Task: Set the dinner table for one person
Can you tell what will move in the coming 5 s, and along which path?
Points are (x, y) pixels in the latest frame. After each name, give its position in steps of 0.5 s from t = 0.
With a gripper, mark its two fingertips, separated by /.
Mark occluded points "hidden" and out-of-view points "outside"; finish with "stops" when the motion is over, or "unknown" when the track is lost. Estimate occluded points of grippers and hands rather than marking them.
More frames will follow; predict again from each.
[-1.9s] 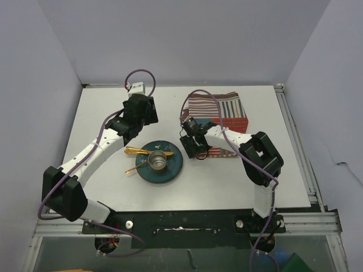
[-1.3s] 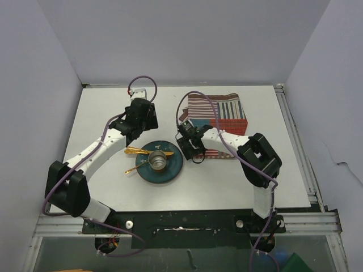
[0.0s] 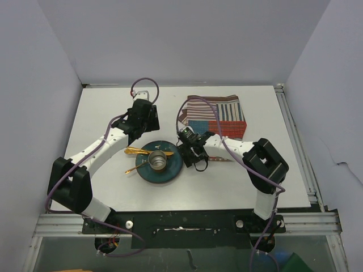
striped patchwork placemat: (214, 128) (215, 126) (216, 123) (211, 118) (212, 112) (224, 116) (235, 121) (239, 131) (240, 135) (242, 138) (242, 138)
robot's left gripper: (142, 125)/(156, 123) (142, 125)/(155, 124) (142, 125)/(155, 124) (145, 126)/(158, 125) (156, 130)/(168, 130) (159, 133)/(170, 133) (160, 132)/(171, 131) (160, 132)/(171, 132) (164, 130)/(175, 130) (187, 123)/(196, 124) (200, 124)/(207, 126)
robot's right gripper: (190, 164)/(201, 157) (187, 160)/(198, 154) (195, 151)/(196, 150) (194, 135)/(195, 134) (219, 89)/(221, 89) (259, 82)/(261, 82) (279, 126)/(281, 127) (276, 133)/(302, 139) (259, 121)/(260, 122) (229, 136)/(231, 136) (227, 140)/(228, 140)

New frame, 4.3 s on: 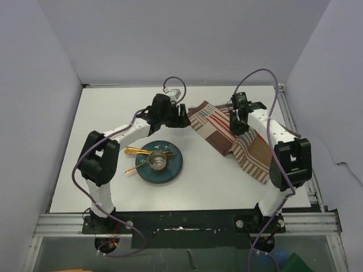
striped patchwork placemat: (242, 138) (242, 138) (241, 138) (240, 138) (236, 137) (231, 136) (225, 135) (215, 136) (201, 141) (195, 142) (200, 136)
robot's left gripper: (180, 122)/(190, 123) (194, 124)/(202, 125) (203, 124)/(211, 126) (197, 124)/(205, 126) (180, 128)/(189, 129) (166, 137)/(176, 138) (162, 131)/(172, 132) (161, 130)/(171, 130) (161, 130)/(171, 130) (162, 132)/(172, 133) (162, 133)/(172, 134)
robot's right gripper: (233, 133)/(235, 134) (227, 139)/(229, 139) (227, 141)/(228, 141) (236, 137)/(238, 137) (245, 132)/(247, 132) (244, 131)/(245, 131) (236, 130)/(237, 130) (223, 130)/(224, 129) (200, 131)/(201, 130) (206, 132)/(207, 131) (223, 120)/(224, 119)

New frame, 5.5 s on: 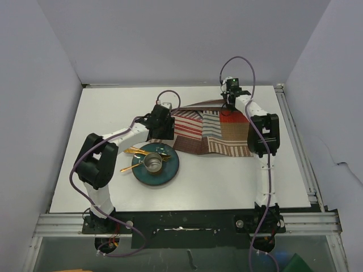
striped patchwork placemat: (206, 130) (206, 129) (206, 129) (206, 128) (204, 127) (203, 127) (201, 127) stops
teal plate: (155, 164) (155, 164) (155, 164) (155, 164) (155, 164) (155, 164) (155, 164) (155, 166) (154, 171) (153, 175) (153, 177)
metal cup: (153, 163) (153, 163) (153, 163) (153, 163) (153, 163) (153, 163) (153, 163) (153, 165) (152, 170) (151, 174) (150, 176)
gold knife: (147, 154) (147, 154) (147, 154) (147, 154) (147, 154) (147, 154) (147, 154) (147, 155) (145, 160) (143, 164) (143, 165)
gold fork: (147, 154) (147, 154) (147, 154) (147, 154) (147, 154) (147, 154) (147, 154) (147, 155) (146, 160) (144, 164) (144, 165)
gold spoon: (139, 164) (139, 164) (139, 164) (139, 164) (139, 164) (139, 164) (139, 165) (139, 166) (138, 171) (136, 176) (135, 177)
robot's left gripper: (163, 136)/(173, 136) (165, 136)/(176, 137) (172, 134)/(183, 135) (173, 134)/(183, 135) (173, 137)/(183, 138) (170, 137)/(180, 137) (160, 141)/(171, 141) (158, 141)/(168, 142) (152, 148)/(164, 148) (150, 151)/(161, 151) (148, 153)/(160, 153)
robot's right gripper: (232, 107)/(233, 106) (239, 93)/(240, 93) (252, 114)/(258, 114) (250, 115)/(253, 115) (246, 112)/(248, 112) (244, 111)/(246, 111) (240, 110)/(242, 110) (229, 104)/(230, 104) (230, 94)/(231, 94) (230, 96)/(232, 95) (233, 83)/(236, 82)

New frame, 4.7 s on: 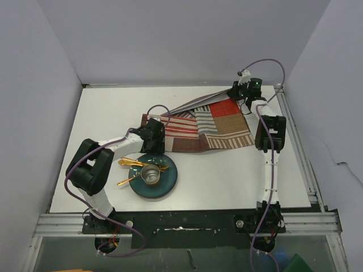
robot's left gripper: (149, 151)/(161, 151) (149, 154)/(160, 154) (151, 154)/(163, 155) (157, 142)/(169, 143) (155, 130)/(167, 130) (156, 129)/(167, 128) (142, 128)/(153, 126) (134, 130)/(145, 127) stops
robot's right gripper: (228, 93)/(230, 93) (235, 71)/(242, 70) (228, 86)/(234, 86) (213, 117)/(217, 117) (214, 136)/(217, 136) (213, 143)/(215, 143) (214, 143)/(216, 143) (230, 144)/(231, 144) (238, 144)/(240, 145) (208, 132)/(210, 132) (201, 140)/(202, 140)

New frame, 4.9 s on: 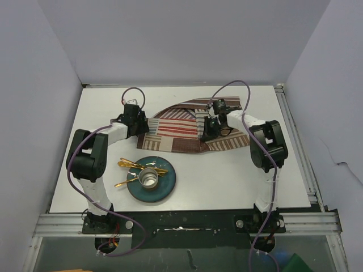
striped patchwork placemat: (199, 126) (198, 127) (198, 127) (202, 128) (204, 128) (204, 128) (204, 128) (206, 128) (207, 127) (207, 127) (212, 129)
robot's left gripper: (135, 132)/(146, 129) (136, 129)/(147, 126) (136, 130)/(148, 127) (136, 131)/(148, 128) (143, 133)/(154, 130) (144, 139)/(155, 136) (144, 141)/(156, 139) (146, 138)/(157, 135) (146, 134)/(157, 131) (144, 134)/(155, 131) (136, 129)/(146, 124)
robot's right gripper: (202, 140)/(203, 140) (199, 140)/(200, 141) (200, 141)/(201, 141) (212, 143)/(214, 143) (213, 143)/(214, 143) (213, 143)/(214, 143) (212, 143)/(213, 143) (214, 145)/(215, 145) (225, 150)/(226, 150) (225, 150)/(226, 150) (239, 147)/(240, 148)

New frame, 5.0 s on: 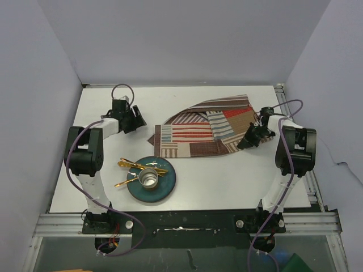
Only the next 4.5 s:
striped patchwork placemat: (211, 129) (219, 131) (219, 131) (216, 129) (212, 126) (211, 125) (211, 124) (208, 120) (208, 118) (207, 117)
robot's left gripper: (135, 129)/(146, 124) (150, 128)/(160, 124) (162, 129)/(171, 124) (165, 137)/(175, 133) (164, 137)/(175, 133) (164, 137)/(175, 133) (161, 139)/(173, 135) (159, 142)/(170, 139) (158, 142)/(170, 139) (154, 135)/(165, 131)
robot's right gripper: (239, 147)/(240, 148) (250, 146)/(252, 147) (250, 146)/(252, 147) (248, 144)/(249, 144) (242, 137)/(243, 138) (214, 125)/(215, 125) (201, 142)/(202, 142) (196, 136)/(197, 136) stops

